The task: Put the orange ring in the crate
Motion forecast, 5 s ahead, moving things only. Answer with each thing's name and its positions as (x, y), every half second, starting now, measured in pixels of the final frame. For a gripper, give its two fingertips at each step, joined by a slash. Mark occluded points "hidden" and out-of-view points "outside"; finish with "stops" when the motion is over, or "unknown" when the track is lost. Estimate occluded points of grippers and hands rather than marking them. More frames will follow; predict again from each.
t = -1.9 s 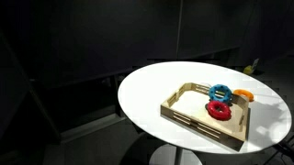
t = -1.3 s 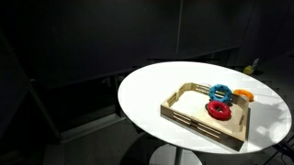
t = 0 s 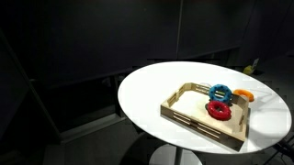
gripper: outside outside/(292, 46) (286, 37)/(271, 40) (278, 43)/(262, 46) (274, 49)/(258, 51) (274, 50)/(258, 52) (273, 58)/(256, 61) (272, 73)/(254, 76) (271, 80)/(254, 83) (267, 86)/(250, 88) (265, 89)/(247, 92)

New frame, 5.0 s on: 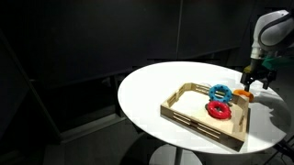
orange ring: (243, 95) (243, 95) (243, 95) (245, 96) (247, 95) (247, 92) (246, 85) (242, 80) (238, 77) (234, 83) (231, 92)
gripper: (265, 89)/(247, 92) (265, 91)/(247, 94) (264, 92)/(247, 94) (261, 94)/(248, 96) (257, 95)/(252, 96) (255, 92)/(252, 92) (254, 85)/(250, 85) (254, 77)/(250, 77) (248, 77)/(244, 77) (243, 83)/(239, 83) (240, 90)/(236, 91)

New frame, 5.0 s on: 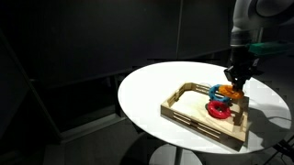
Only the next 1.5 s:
orange ring: (231, 92) (237, 102) (239, 104) (239, 104)
gripper: (240, 90)/(236, 91) (244, 90)/(232, 93) (255, 86)/(238, 90) (261, 77)/(246, 81)

